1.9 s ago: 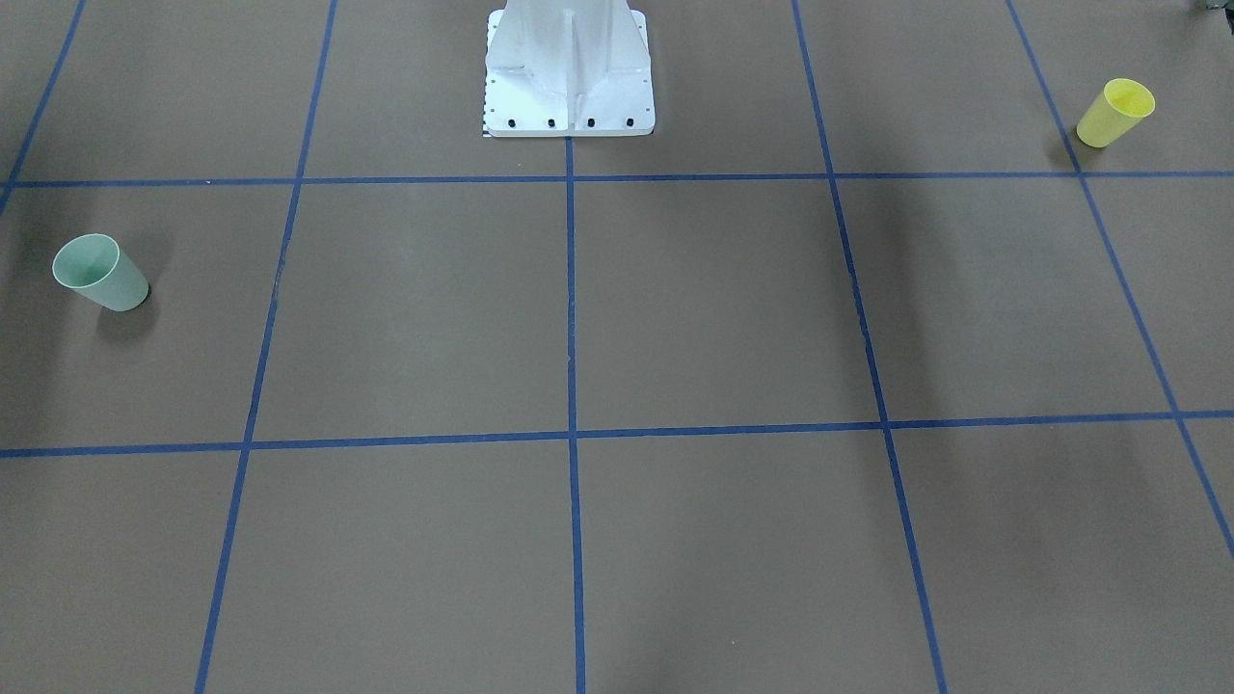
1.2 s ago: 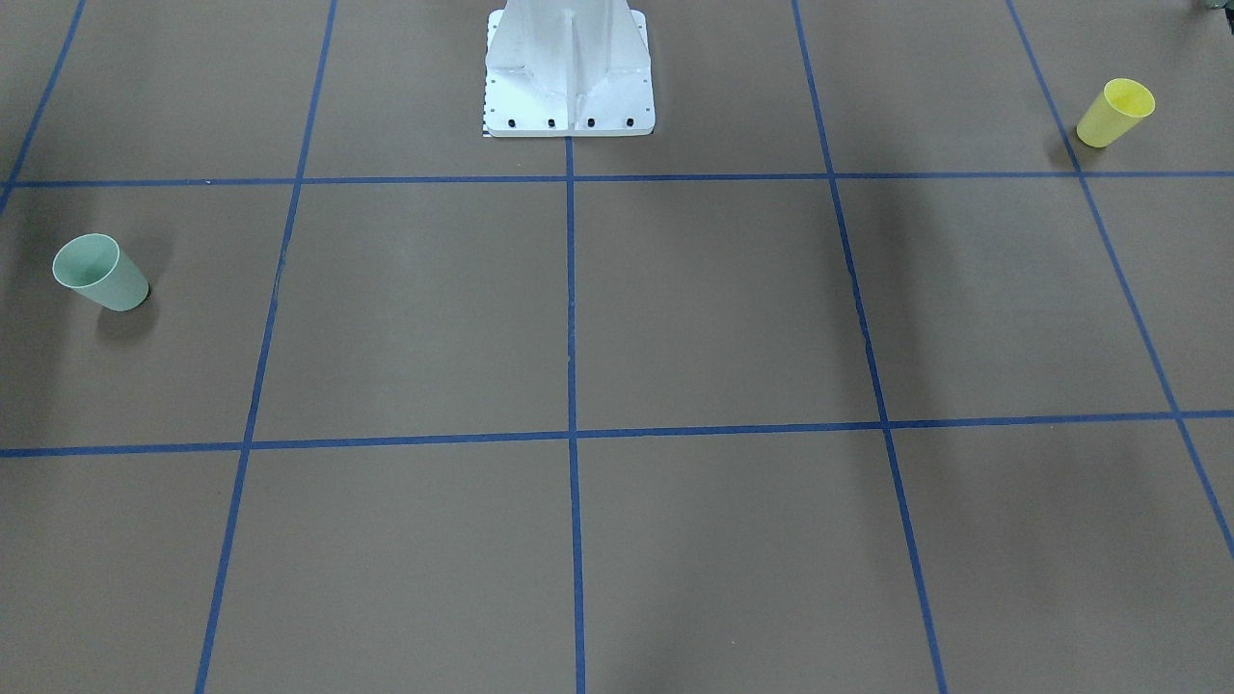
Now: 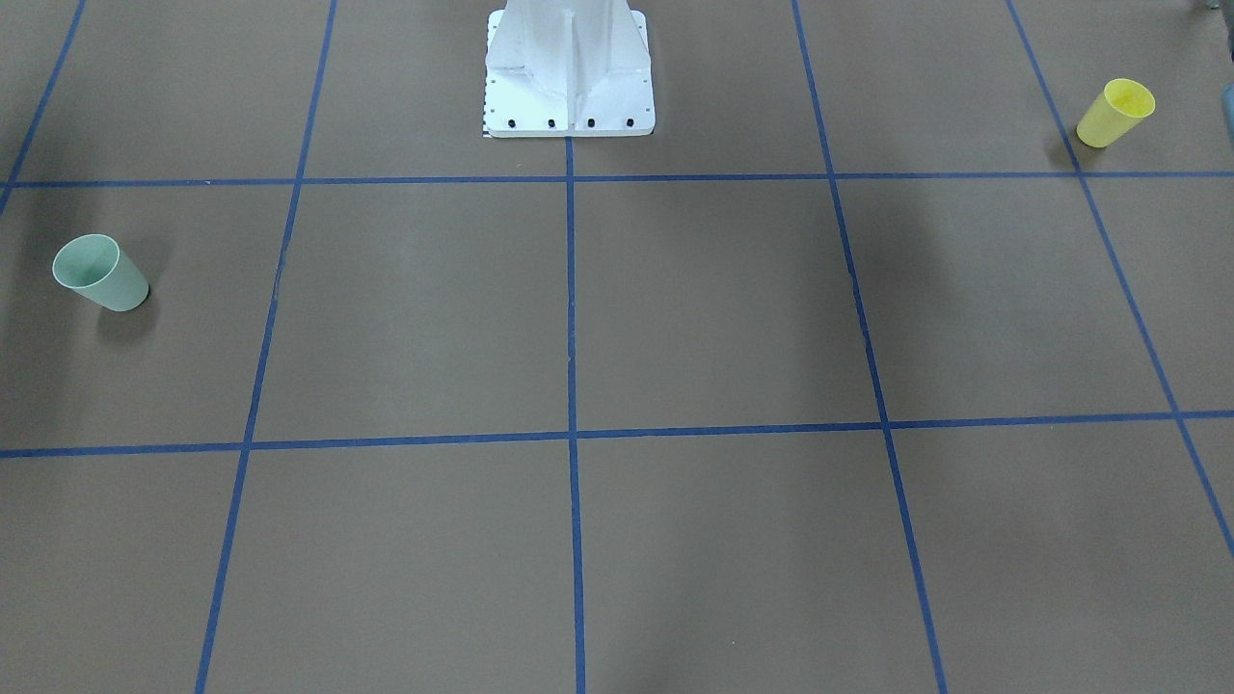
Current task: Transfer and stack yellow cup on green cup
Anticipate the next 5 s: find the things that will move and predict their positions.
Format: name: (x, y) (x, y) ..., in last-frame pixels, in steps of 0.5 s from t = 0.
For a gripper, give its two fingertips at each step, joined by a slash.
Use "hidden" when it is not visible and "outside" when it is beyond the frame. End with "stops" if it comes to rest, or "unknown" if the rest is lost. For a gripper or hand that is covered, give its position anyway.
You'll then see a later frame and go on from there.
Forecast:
robot's left gripper: outside outside/(1232, 357) outside/(1202, 273) (1191, 173)/(1140, 223) (1120, 124)/(1098, 185) (1075, 94)/(1075, 154) (1053, 113)/(1063, 170) (1050, 89)/(1068, 144) (1074, 77)/(1099, 127) (1097, 82)/(1122, 132) (1098, 85)/(1124, 133)

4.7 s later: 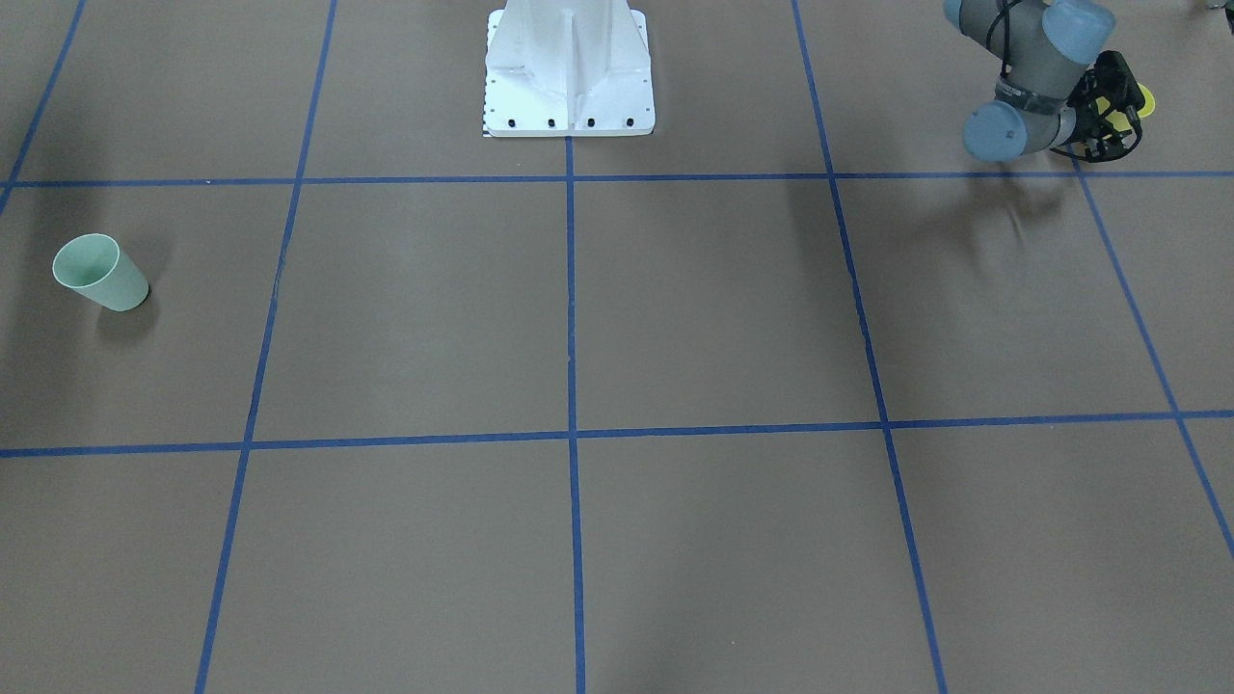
yellow cup: (1114, 112) (1117, 112) (1120, 112) (1122, 112) (1120, 111) (1119, 110) (1120, 107) (1136, 94) (1161, 77) hidden hidden
robot's left gripper: (1098, 83)/(1123, 132) (1097, 88)/(1125, 136) (1097, 97)/(1126, 143) (1099, 99)/(1128, 143) (1092, 95)/(1123, 138) (1096, 90)/(1127, 132) (1103, 85)/(1135, 125) (1123, 79)/(1148, 110) (1174, 56)/(1195, 91) (1228, 84)/outside outside

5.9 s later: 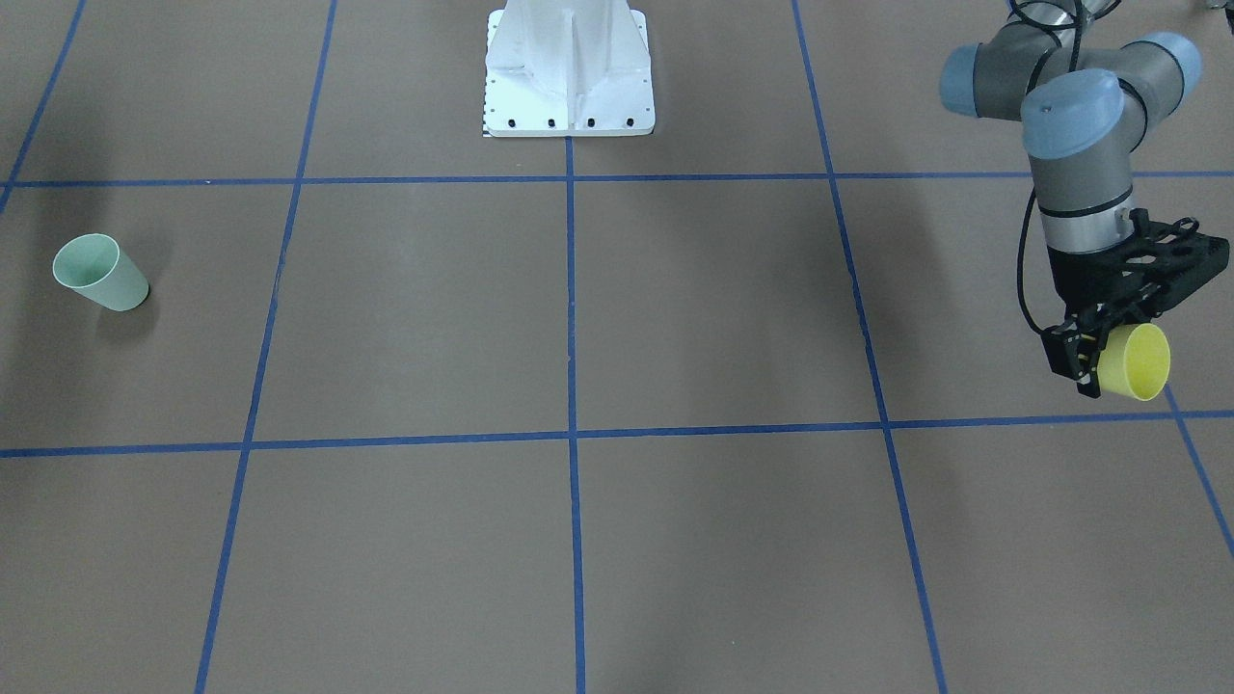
yellow cup: (1132, 360) (1001, 350) (869, 340) (764, 307) (702, 274) (662, 258) (641, 241) (622, 224) (592, 199) (568, 188) (550, 187)
robot's left gripper: (1133, 362)/(1091, 394) (989, 386)/(936, 398) (869, 369)/(810, 350) (777, 347)/(727, 310) (690, 300)/(652, 254) (661, 296)/(630, 248) (648, 286)/(620, 238) (626, 268)/(601, 218) (580, 233)/(560, 181) (558, 228)/(539, 175) (543, 229)/(524, 176)
robot's right gripper: outside outside outside outside outside (227, 312)/(146, 347) (423, 287)/(348, 317) (521, 257)/(453, 289) (541, 232)/(475, 267) (546, 221)/(481, 256) (548, 211)/(488, 245)

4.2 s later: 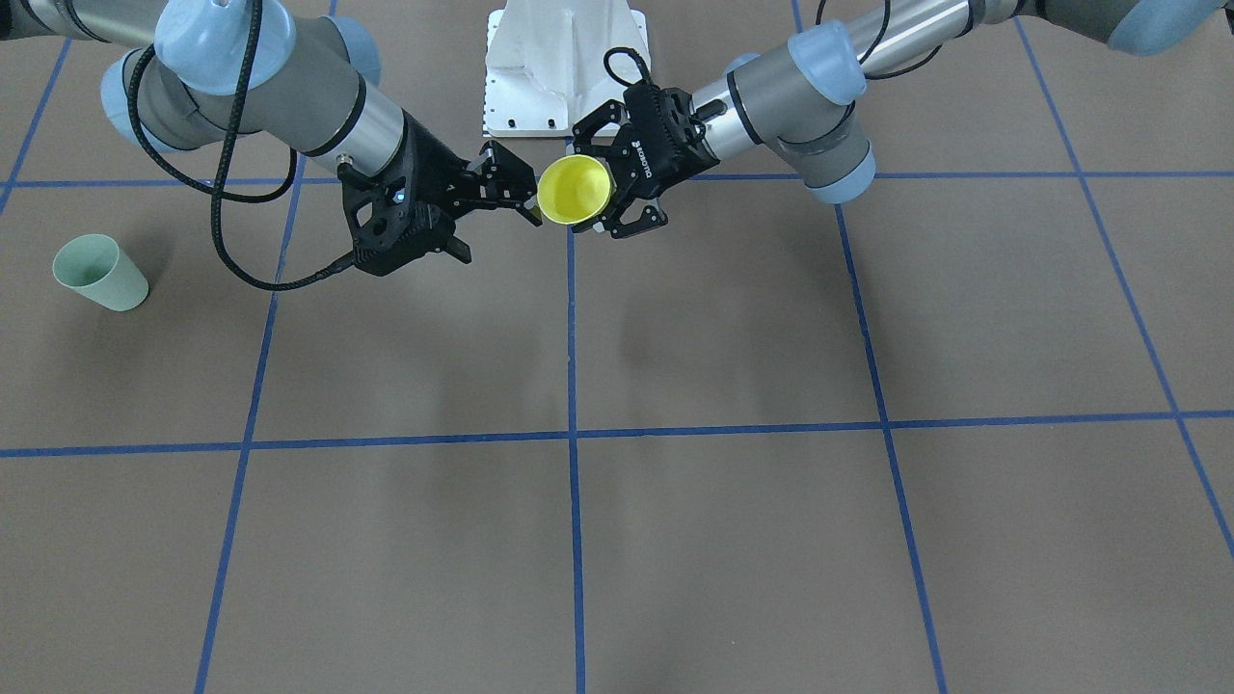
yellow cup: (580, 189) (562, 188) (545, 187) (542, 186) (540, 185) (538, 184) (538, 183) (536, 183) (533, 180) stops
robot's left gripper: (572, 229)/(553, 176) (553, 229)/(535, 176) (537, 227)/(519, 174) (532, 224)/(514, 171) (530, 224)/(512, 170) (531, 224)/(512, 170) (530, 224)/(512, 171) (527, 223)/(509, 169) (523, 219)/(506, 164) stops
robot's right gripper: (544, 227)/(478, 262) (547, 217)/(483, 252) (549, 211)/(492, 242) (546, 203)/(497, 230) (540, 196)/(503, 216) (529, 201)/(505, 215) (525, 202)/(505, 213) (520, 204)/(510, 210) stops

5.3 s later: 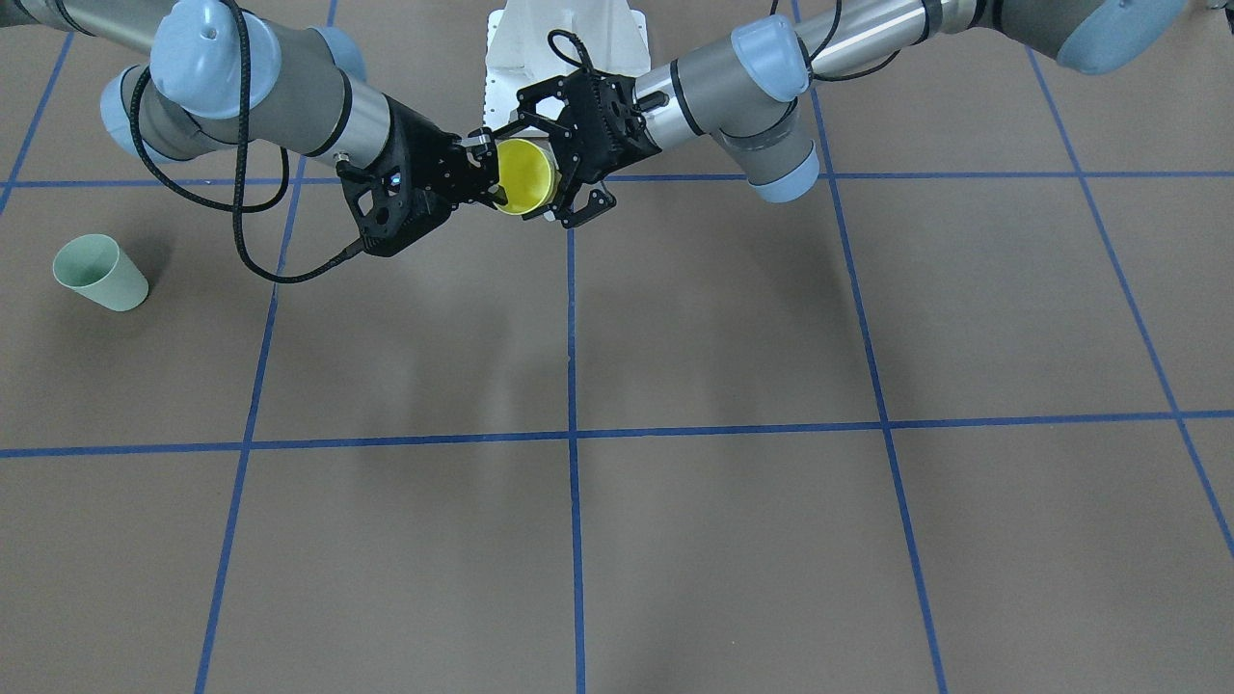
yellow cup: (526, 175) (521, 175) (502, 175) (465, 195) (417, 230) (281, 281) (141, 333) (54, 314) (39, 265) (25, 223) (32, 233)
robot's left gripper: (523, 214)/(497, 141) (523, 212)/(496, 139) (525, 214)/(497, 140) (526, 214)/(498, 140) (555, 238)/(522, 165) (676, 324)/(628, 260) (801, 402)/(735, 354) (901, 447)/(824, 422) (952, 458)/(872, 444) (962, 460)/(881, 446) (975, 455)/(895, 445)
robot's right gripper: (511, 205)/(508, 206) (505, 202)/(502, 204) (483, 198)/(481, 199) (464, 206)/(461, 208) (395, 251)/(393, 253) (271, 321)/(268, 323) (91, 367)/(87, 368) (13, 337)/(9, 338) outside outside outside

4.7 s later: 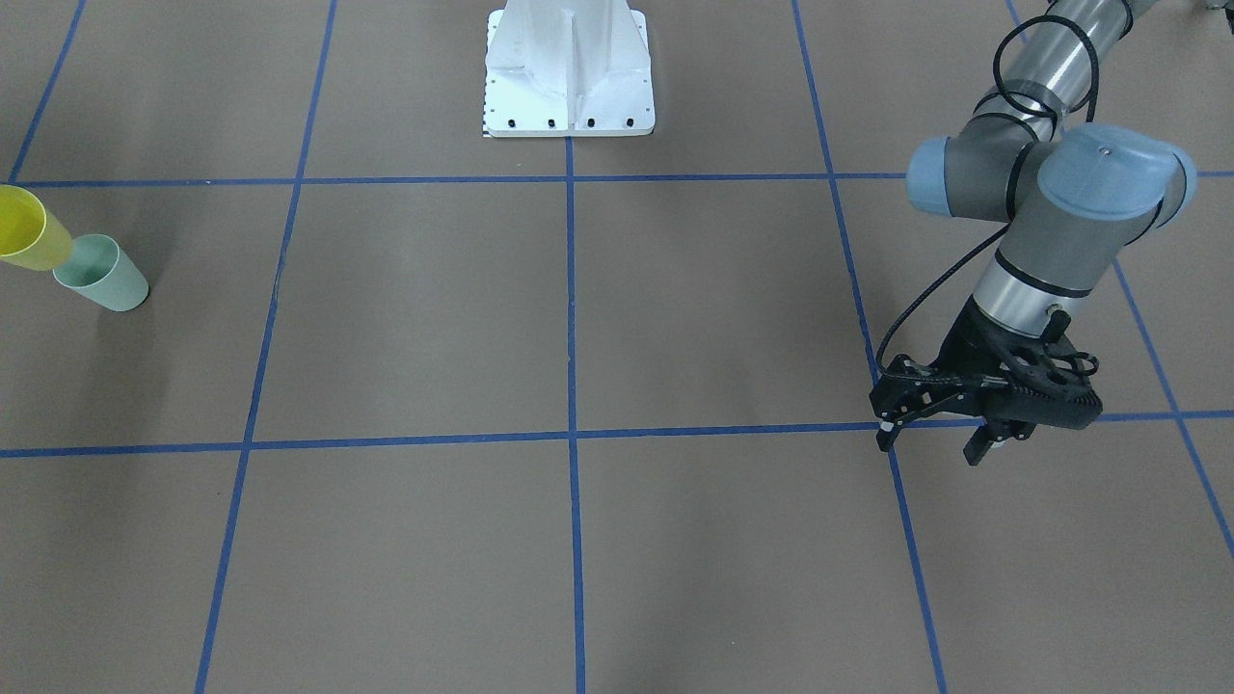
yellow cup: (27, 229) (35, 236) (43, 241) (52, 244) (61, 246) (66, 247) (71, 248) (84, 259) stops
robot's left gripper: (965, 459)/(884, 446) (986, 448)/(906, 439) (1011, 439)/(931, 430) (1016, 440)/(935, 431) (1018, 441)/(938, 432) (1019, 441)/(938, 432) (1020, 441)/(939, 432) (1020, 441)/(939, 432) (1082, 444)/(996, 433) outside/(1180, 414) outside
robot's right gripper: outside outside (5, 258)/(1, 259) (17, 260)/(14, 262) (28, 263)/(24, 264) (32, 265)/(29, 266) (37, 267)/(34, 268) (56, 259)/(12, 275) (58, 248)/outside (2, 267)/outside outside

